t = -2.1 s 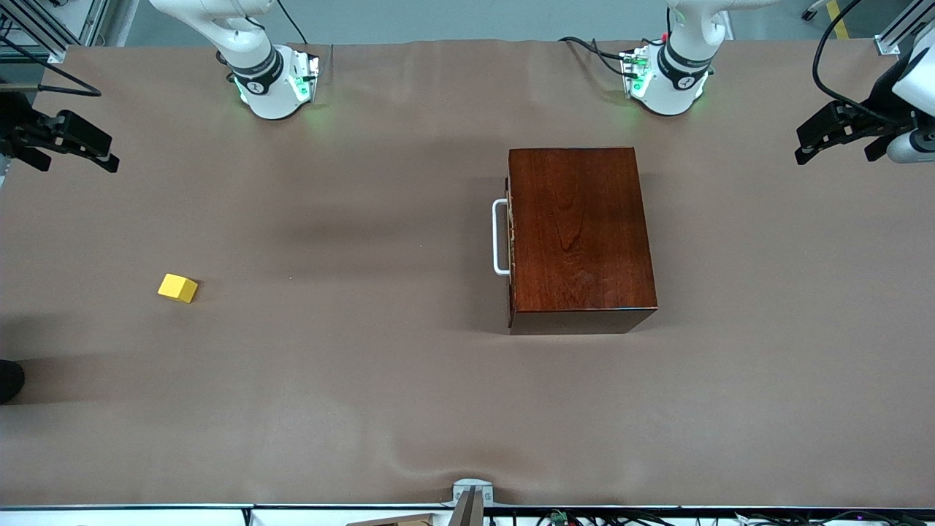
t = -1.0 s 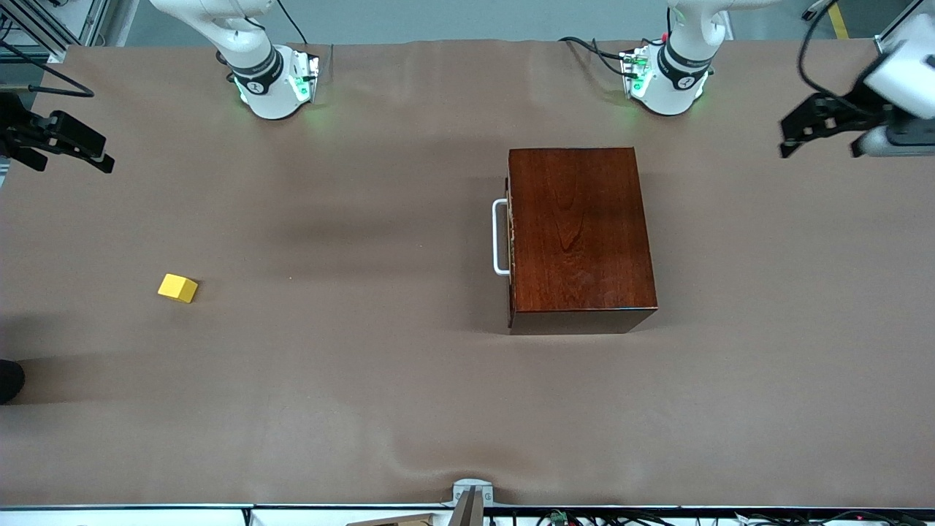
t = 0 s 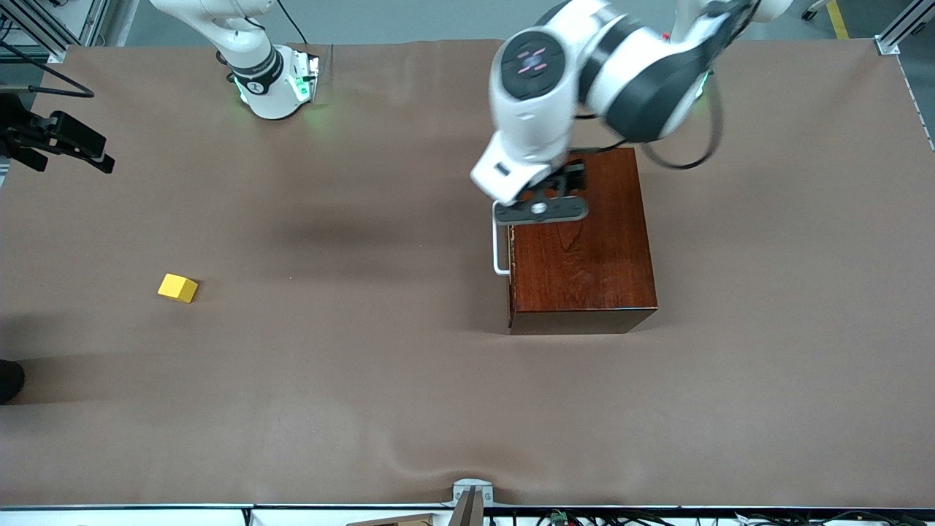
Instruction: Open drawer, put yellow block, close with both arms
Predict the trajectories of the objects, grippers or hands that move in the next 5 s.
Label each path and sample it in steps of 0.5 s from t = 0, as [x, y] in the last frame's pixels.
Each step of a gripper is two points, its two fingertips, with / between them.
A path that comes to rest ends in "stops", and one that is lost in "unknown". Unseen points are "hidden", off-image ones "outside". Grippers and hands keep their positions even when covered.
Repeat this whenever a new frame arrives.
wooden drawer with white handle: [567, 238] [567, 238] [567, 238] [567, 238] [567, 238] [566, 238] [561, 238] [549, 238] [539, 239] [530, 240] [523, 240]
robot's left gripper: [511, 198]/[562, 194] [464, 207]/[510, 199] [452, 226]/[494, 220] [455, 234]/[495, 230] [459, 236]/[498, 234] [457, 239]/[496, 236] [450, 243]/[489, 239] [435, 245]/[475, 240] [428, 248]/[468, 241] [416, 245]/[457, 239] [408, 246]/[449, 239]

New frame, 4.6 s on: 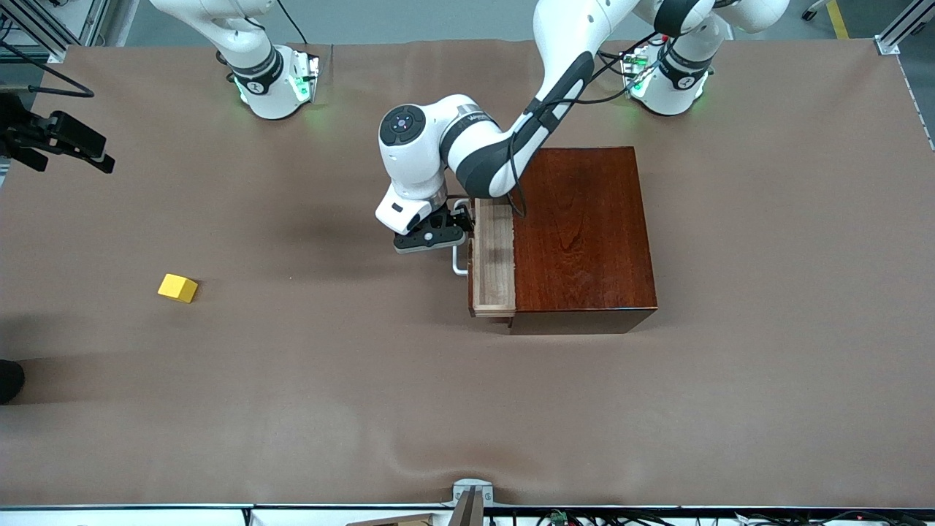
robot's left gripper: [415, 245]/[456, 239] [405, 246]/[445, 239] [401, 245]/[441, 239] [392, 239]/[435, 233] [442, 223]/[494, 211] [615, 228]/[676, 214] [752, 225]/[819, 216] [805, 217]/[871, 208] [833, 212]/[902, 203] [824, 185]/[891, 179] [825, 173]/[891, 166]
robot's right gripper: [48, 166]/[110, 167] [48, 166]/[110, 167] [48, 166]/[110, 167] [48, 166]/[110, 167] [45, 167]/[106, 169] [40, 188]/[98, 195] [44, 228]/[99, 238] [77, 262]/[126, 271] [108, 275]/[150, 284] [132, 277]/[170, 287] [152, 280]/[187, 290]

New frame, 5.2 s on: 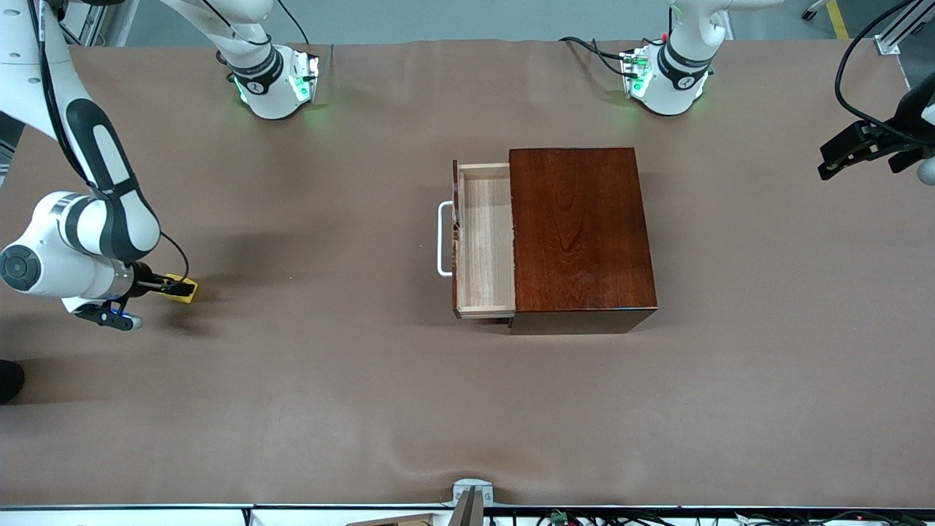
yellow block: [178, 288] [178, 288] [177, 284] [158, 279] [127, 271] [155, 260] [198, 248] [240, 236] [307, 229] [382, 224] [440, 218]
robot's right gripper: [154, 278]/[188, 288] [164, 279]/[184, 285] [165, 276]/[185, 281] [143, 269]/[166, 275] [105, 261]/[130, 267] [114, 231]/[140, 240] [165, 223]/[188, 238] [224, 215]/[245, 235] [294, 208]/[310, 232] [378, 210]/[389, 236] [441, 209]/[448, 235]

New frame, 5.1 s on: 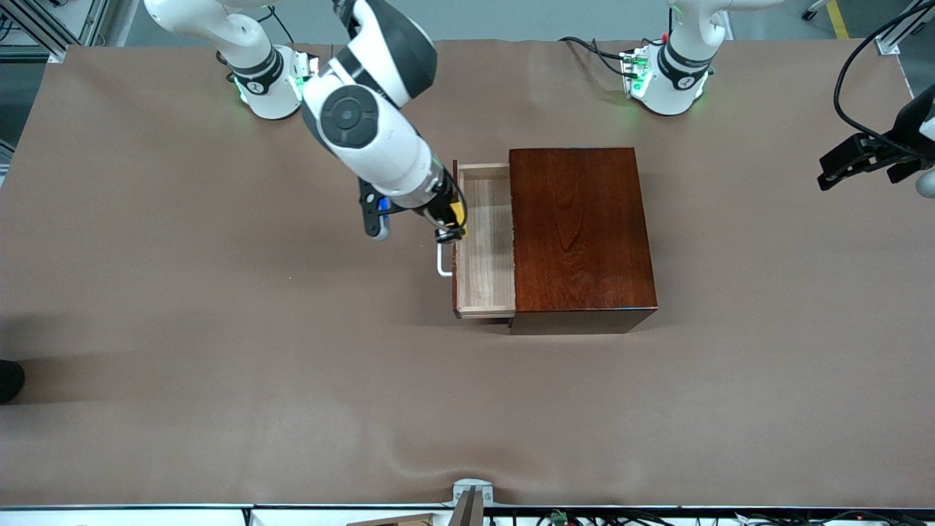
yellow block: [454, 216] [477, 216] [485, 218] [485, 219] [490, 220] [487, 225] stops
robot's left gripper: [824, 185]/[888, 178] [824, 185]/[888, 178] [823, 185]/[888, 178] [822, 185]/[887, 178] [822, 185]/[887, 178] [820, 186]/[885, 179] [823, 185]/[889, 178] [805, 183]/[871, 178] [729, 189]/[792, 187] [565, 212]/[618, 197] [446, 235]/[487, 211]
robot's right gripper: [454, 207]/[459, 232] [479, 208]/[483, 233] [487, 210]/[491, 234] [486, 210]/[490, 233] [493, 213]/[496, 236] [491, 216]/[492, 242] [476, 210]/[476, 253] [443, 216]/[441, 264] [389, 224]/[386, 277] [324, 219]/[334, 273] [259, 219]/[283, 266]

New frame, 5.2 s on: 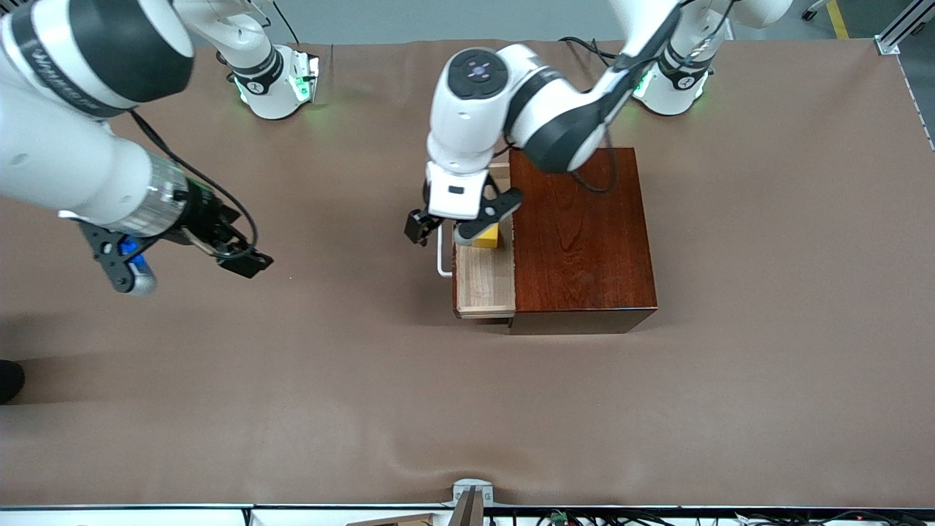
yellow block: [485, 231] [485, 231] [485, 231] [486, 231] [494, 230] [507, 229] hidden hidden hidden hidden hidden
wooden drawer with white handle: [513, 240] [513, 240] [513, 240] [514, 240] [521, 240] [535, 238] [549, 238] [562, 238] stops
robot's left gripper: [421, 241]/[458, 216] [385, 249]/[413, 222] [393, 265]/[411, 234] [416, 268]/[431, 236] [423, 265]/[439, 232] [443, 264]/[457, 230] [462, 267]/[473, 231] [475, 273]/[484, 236] [484, 275]/[491, 238] [481, 272]/[487, 235] [455, 257]/[465, 217]
robot's right gripper: [238, 220]/[268, 262] [164, 221]/[205, 253] [92, 213]/[144, 231] [68, 193]/[126, 199] [66, 182]/[125, 180] [43, 168]/[109, 165] [35, 165]/[103, 162] [34, 165]/[102, 162] [31, 181]/[92, 181] [40, 183]/[102, 182] [46, 184]/[109, 182]

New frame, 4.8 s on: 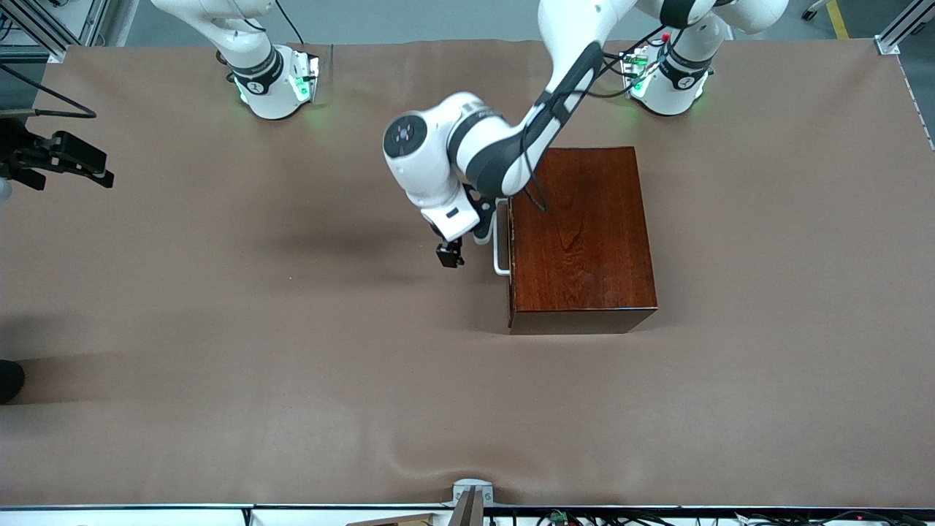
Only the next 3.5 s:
robot's left gripper: [460, 262]/[468, 225] [491, 250]/[506, 206] [620, 216]/[656, 173] [709, 219]/[759, 184] [767, 220]/[825, 196] [802, 214]/[865, 197] [817, 200]/[881, 187] [803, 171]/[866, 162]

